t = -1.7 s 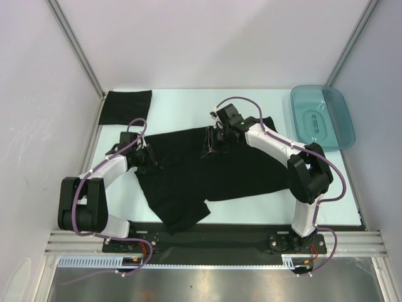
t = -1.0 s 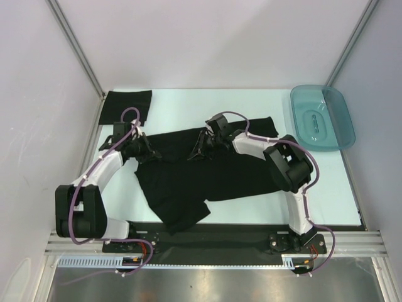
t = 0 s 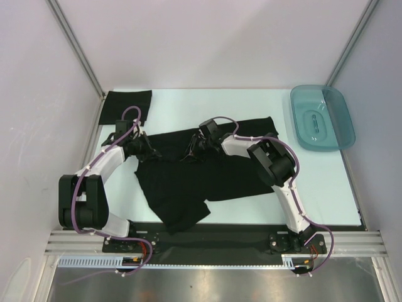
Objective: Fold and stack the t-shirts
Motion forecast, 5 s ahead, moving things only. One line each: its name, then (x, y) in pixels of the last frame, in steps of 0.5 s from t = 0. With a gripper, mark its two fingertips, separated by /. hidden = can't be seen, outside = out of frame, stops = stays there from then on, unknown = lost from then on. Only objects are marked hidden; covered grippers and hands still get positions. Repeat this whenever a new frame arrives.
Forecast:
robot's left gripper: (160, 155)/(160, 155) (160, 155)/(160, 155) (159, 157)/(159, 157) (159, 166)/(159, 166) (151, 172)/(157, 169) (156, 147)/(158, 145) (156, 137)/(157, 136) (148, 146)/(149, 145) (146, 147)/(148, 145) (149, 134)/(150, 133) (151, 137)/(152, 136)
robot's right gripper: (181, 160)/(184, 162) (179, 159)/(181, 160) (184, 161)/(184, 161) (192, 163)/(192, 163) (193, 163)/(196, 165) (224, 134)/(229, 136) (255, 119)/(256, 119) (262, 120)/(263, 121) (264, 119)/(266, 120) (261, 117)/(266, 120) (252, 115)/(259, 117)

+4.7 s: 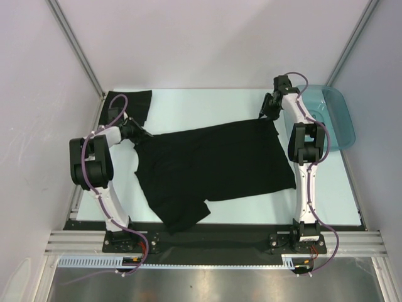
robot's left gripper: (151, 137)/(152, 136) (145, 138)/(146, 138) (144, 141)/(144, 140) (142, 136)/(143, 135) (134, 131)/(139, 125) (155, 164)/(164, 159) (168, 209)/(177, 205) (167, 233)/(177, 231) (167, 233)/(177, 230) (172, 232)/(181, 228) (171, 232)/(180, 228)
robot's right gripper: (260, 117)/(266, 120) (244, 116)/(252, 118) (258, 119)/(266, 122) (257, 115)/(266, 118) (257, 111)/(268, 115) (258, 117)/(274, 122) (261, 162)/(277, 167) (236, 187)/(251, 188) (238, 191)/(252, 192) (240, 189)/(254, 190) (243, 186)/(256, 188)

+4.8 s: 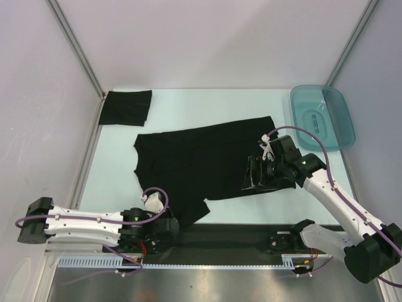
black t-shirt: (207, 168) (207, 168) (207, 168) (207, 167) (209, 165) (209, 164) (209, 164) (209, 164) (209, 164) (210, 163) (210, 158)
robot's left gripper: (172, 232)/(181, 228) (168, 232)/(176, 228) (172, 226)/(173, 226) (178, 215)/(178, 215) (183, 202)/(183, 202) (180, 196)/(180, 196) (180, 194)/(180, 194) (180, 193)/(180, 193) (180, 194)/(180, 194) (179, 193)/(179, 193) (175, 174)/(175, 174)
robot's right gripper: (242, 187)/(256, 188) (243, 186)/(256, 188) (243, 185)/(257, 187) (265, 169)/(276, 174) (292, 175)/(297, 180) (290, 184)/(296, 193) (292, 180)/(296, 186) (292, 180)/(297, 190) (292, 184)/(294, 189) (297, 186)/(297, 186) (295, 163)/(295, 163)

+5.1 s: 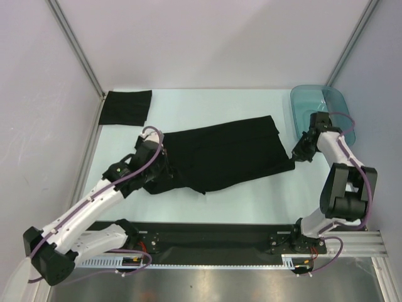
robot's left gripper: (172, 171)/(172, 171) (165, 153)/(165, 153) (161, 150)/(161, 150) (161, 146)/(161, 146) (161, 145)/(161, 145) (145, 138)/(161, 133) (143, 179)/(157, 173) (144, 178)/(153, 174) (147, 176)/(148, 175) (137, 175)/(148, 169) (141, 179)/(150, 172)
robot's right gripper: (293, 160)/(293, 160) (288, 143)/(288, 143) (281, 139)/(281, 139) (279, 136)/(279, 136) (278, 134)/(279, 135) (276, 130)/(286, 134) (258, 136)/(270, 139) (248, 151)/(259, 153) (245, 149)/(256, 151) (206, 126)/(218, 127) (192, 136)/(198, 137)

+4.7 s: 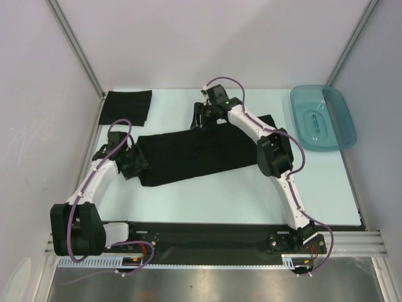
robot's left gripper: (138, 174)/(149, 167) (142, 177)/(151, 171) (142, 178)/(151, 171) (143, 179)/(152, 173) (145, 183)/(153, 177) (145, 184)/(152, 179) (143, 182)/(151, 175) (147, 184)/(147, 184) (140, 185)/(146, 180) (137, 138)/(148, 133) (158, 136)/(167, 133)
robot's right gripper: (192, 129)/(202, 130) (191, 139)/(196, 139) (189, 144)/(192, 144) (192, 141)/(192, 141) (196, 133)/(196, 133) (200, 140)/(206, 141) (207, 141)/(218, 141) (232, 148)/(243, 151) (240, 148)/(251, 152) (237, 148)/(249, 151) (234, 149)/(246, 152)

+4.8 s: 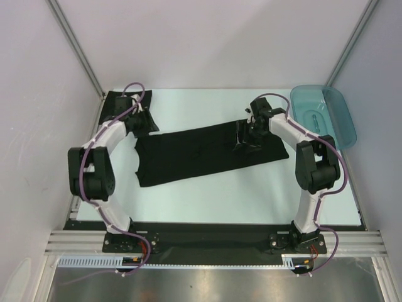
robot's left gripper: (149, 133)/(159, 130) (159, 136)/(167, 134) (164, 138)/(168, 137) (172, 135)/(172, 135) (169, 130)/(169, 130) (163, 134)/(171, 133) (156, 132)/(161, 130) (155, 168)/(155, 168) (151, 170)/(152, 169) (161, 145)/(164, 143) (156, 151)/(162, 147)
robot's right gripper: (234, 149)/(246, 151) (236, 150)/(248, 153) (236, 150)/(248, 153) (236, 150)/(248, 153) (235, 150)/(247, 153) (212, 140)/(224, 142) (195, 143)/(202, 145) (193, 152)/(193, 152) (200, 155)/(200, 155) (193, 133)/(195, 134) (206, 143)/(207, 143)

